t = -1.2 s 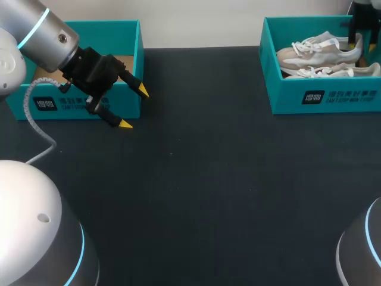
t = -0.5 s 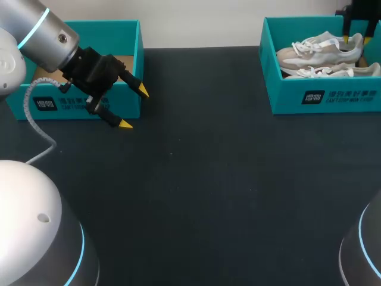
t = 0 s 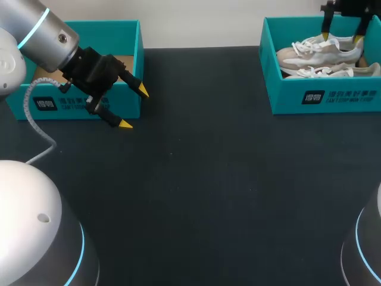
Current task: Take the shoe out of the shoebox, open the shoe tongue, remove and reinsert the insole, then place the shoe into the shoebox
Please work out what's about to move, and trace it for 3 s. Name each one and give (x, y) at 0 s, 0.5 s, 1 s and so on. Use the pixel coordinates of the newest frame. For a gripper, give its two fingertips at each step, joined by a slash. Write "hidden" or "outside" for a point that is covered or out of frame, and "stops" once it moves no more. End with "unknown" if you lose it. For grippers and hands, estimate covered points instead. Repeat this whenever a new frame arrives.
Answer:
robot's left gripper: (145, 101)/(131, 129) (145, 101)/(131, 129) (132, 83)/(127, 110) (109, 76)/(117, 99) (101, 80)/(123, 97) (87, 84)/(117, 90) (73, 84)/(104, 86)
robot's right gripper: (325, 44)/(350, 46) (316, 50)/(347, 53) (316, 52)/(347, 56) (304, 74)/(336, 78) (299, 98)/(333, 102) (301, 98)/(335, 100) (318, 105)/(352, 104)

